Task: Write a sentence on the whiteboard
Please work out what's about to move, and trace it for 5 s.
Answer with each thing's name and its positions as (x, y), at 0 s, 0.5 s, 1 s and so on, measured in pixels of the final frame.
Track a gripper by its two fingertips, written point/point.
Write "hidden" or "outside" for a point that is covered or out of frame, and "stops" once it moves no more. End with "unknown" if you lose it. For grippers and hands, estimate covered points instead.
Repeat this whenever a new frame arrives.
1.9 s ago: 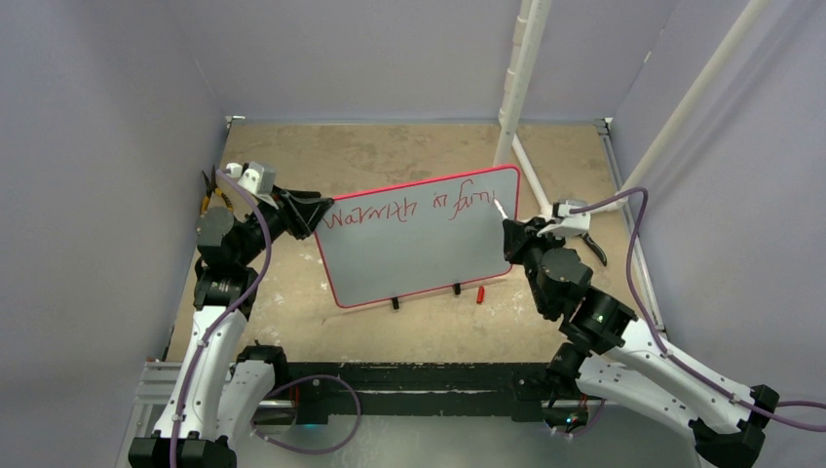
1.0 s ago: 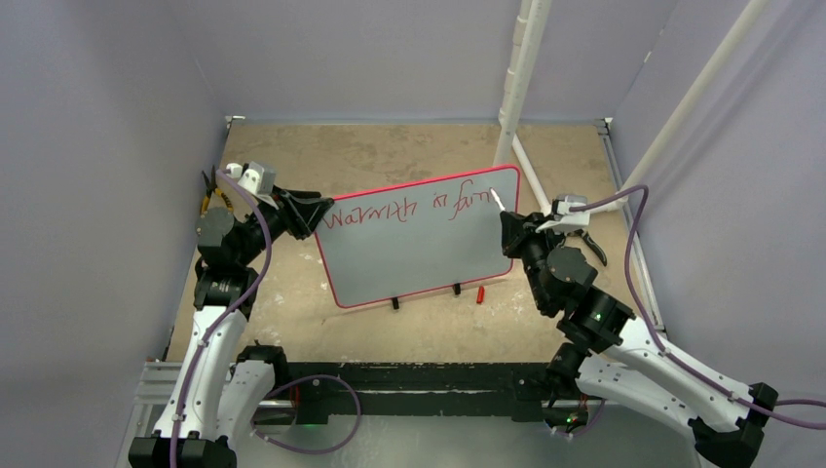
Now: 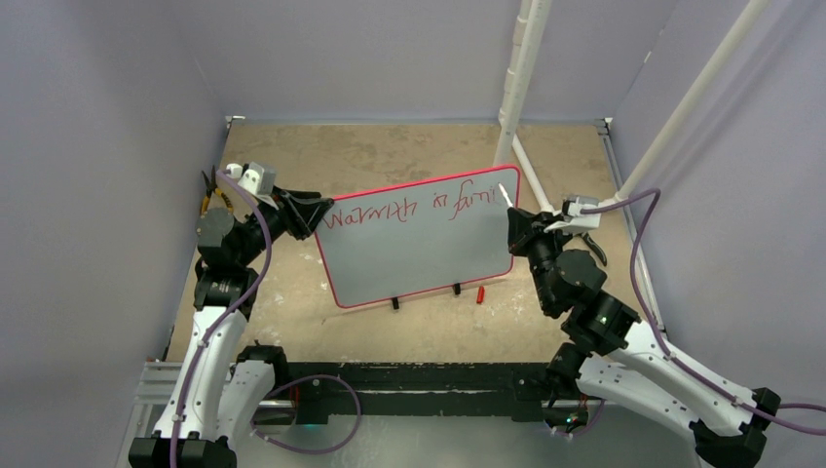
white marker with red end: (511, 207) (507, 205) (507, 215) (512, 219) (512, 213) (514, 215) (517, 213) (518, 206) (515, 215) (509, 221) (504, 225)
robot's right gripper: (513, 207)/(515, 207) (510, 202)/(513, 203) (510, 211)/(513, 212) (513, 219)/(516, 220) (513, 209)/(516, 209) (515, 216)/(517, 216) (520, 212)/(523, 213) (520, 204)/(523, 205) (517, 211)/(520, 212) (511, 218)/(514, 219) (506, 223)/(508, 224)

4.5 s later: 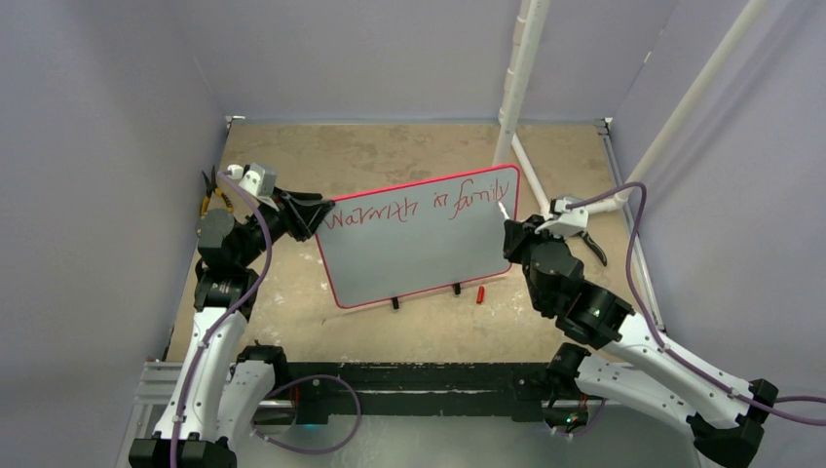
white marker with red end: (508, 221) (504, 226) (426, 254) (375, 269) (368, 271) (367, 273) (374, 267) stops
robot's right gripper: (509, 220)/(511, 220) (505, 224)/(507, 225) (420, 251)/(423, 249) (370, 268)/(372, 266) (365, 254)/(368, 253) (366, 269)/(369, 268) (373, 265)/(376, 263) (377, 264)/(379, 262) (371, 266)/(374, 265) (381, 264)/(384, 263) (373, 264)/(375, 263)

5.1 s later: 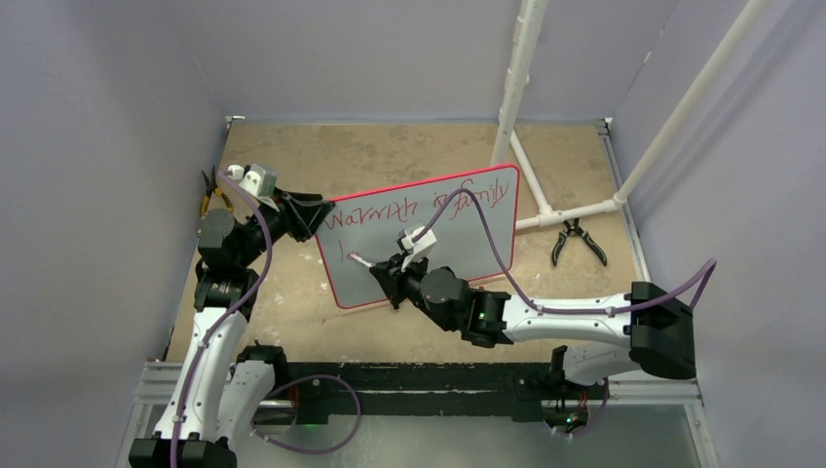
white marker with red end: (372, 268) (378, 268) (384, 269) (386, 267) (388, 263) (391, 257) (393, 264) (396, 264) (398, 261) (399, 260) (395, 266)
robot's right gripper: (373, 264)/(375, 263) (381, 257)/(383, 256) (385, 262)/(387, 261) (387, 265)/(389, 264) (390, 260)/(393, 259) (392, 254)/(395, 252) (393, 262)/(396, 261) (396, 262)/(399, 261) (403, 261)/(405, 260) (398, 256)/(400, 255) (395, 262)/(398, 261)

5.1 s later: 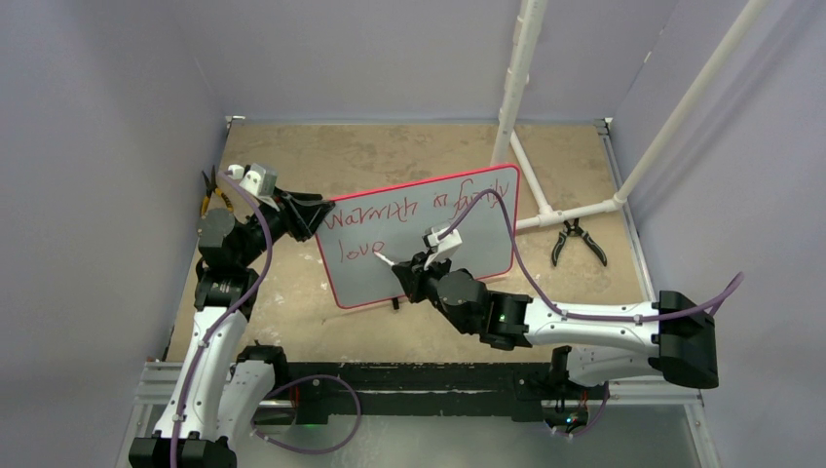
white marker with red end: (395, 266) (404, 265) (411, 264) (413, 266) (416, 268) (426, 267) (434, 273) (434, 289) (435, 291) (432, 282) (432, 280)
robot's left gripper: (323, 195)/(333, 201) (323, 195)/(333, 201) (323, 195)/(333, 201) (323, 195)/(333, 201) (314, 193)/(336, 204) (320, 170)/(346, 188) (404, 255)/(414, 284) (421, 287)/(427, 313) (427, 302)/(428, 305) (431, 299)/(432, 302) (436, 300)/(437, 303)
robot's right gripper: (396, 263)/(398, 262) (403, 264)/(406, 263) (412, 261)/(414, 260) (414, 263)/(417, 263) (414, 266)/(416, 265) (431, 259)/(433, 258) (431, 269)/(433, 267) (432, 293)/(433, 291) (426, 300)/(436, 282) (439, 280)/(453, 261) (431, 276)/(439, 265)

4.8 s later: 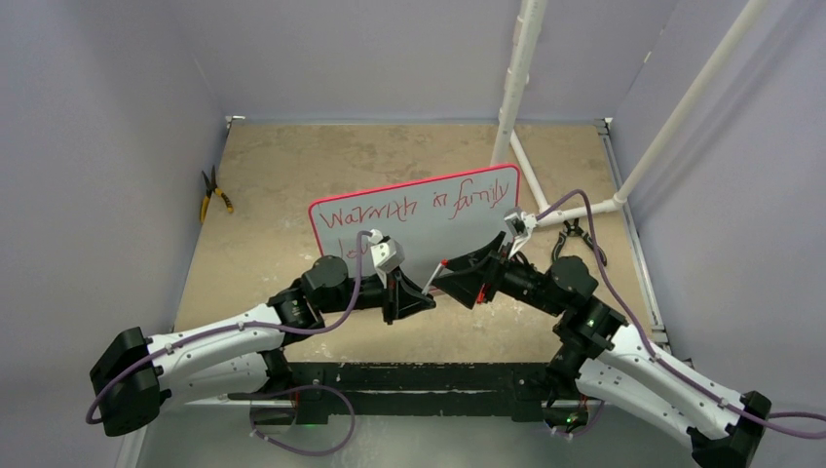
white marker with red end: (432, 279) (434, 280) (461, 267) (520, 240) (542, 238) (551, 236) (551, 233) (540, 238) (504, 261) (482, 276) (476, 281)
red marker cap: (480, 295) (480, 295) (480, 295) (480, 295) hidden hidden hidden (461, 313) (449, 318) (441, 320) (440, 320)
robot's left gripper: (435, 299)/(436, 302) (438, 301)/(439, 304) (436, 288)/(448, 308) (475, 305)/(492, 320) (476, 295)/(493, 305) (477, 294)/(486, 299) (481, 295)/(483, 296) (459, 311)/(460, 313) (447, 323)/(448, 324) (430, 315)/(430, 316) (431, 317)/(431, 318)
robot's right gripper: (433, 278)/(444, 263) (431, 271)/(433, 268) (471, 229)/(473, 229) (535, 223)/(537, 223) (561, 221)/(563, 221) (561, 218)/(562, 218) (561, 216)/(562, 216) (545, 221)/(546, 221) (499, 245)/(500, 245) (481, 262)/(482, 262) (477, 265)/(478, 265)

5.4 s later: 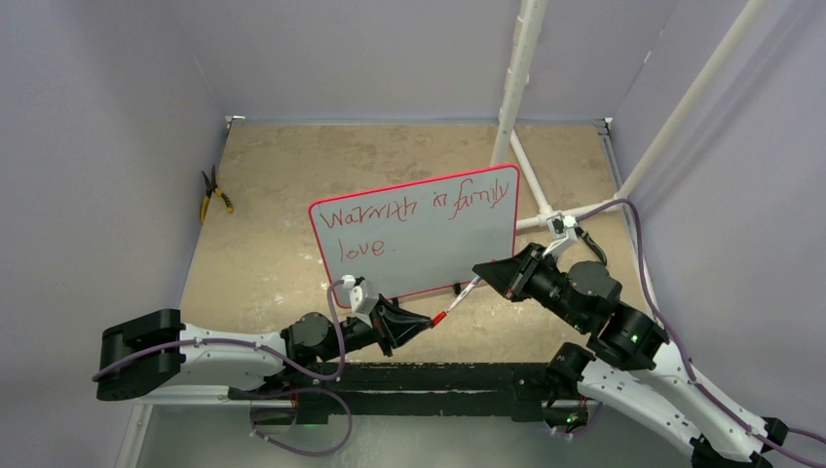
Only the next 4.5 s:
red marker cap: (439, 319) (439, 319) (439, 318) (441, 316) (443, 312) (439, 316) (385, 398) (369, 427) hidden hidden
robot's left gripper: (432, 319)/(433, 320) (433, 319)/(433, 321) (433, 319)/(433, 320) (434, 316)/(435, 317) (440, 311)/(441, 313) (435, 298)/(442, 316) (426, 311)/(440, 334) (407, 336)/(422, 353) (386, 398)/(396, 424) (368, 406)/(378, 434)

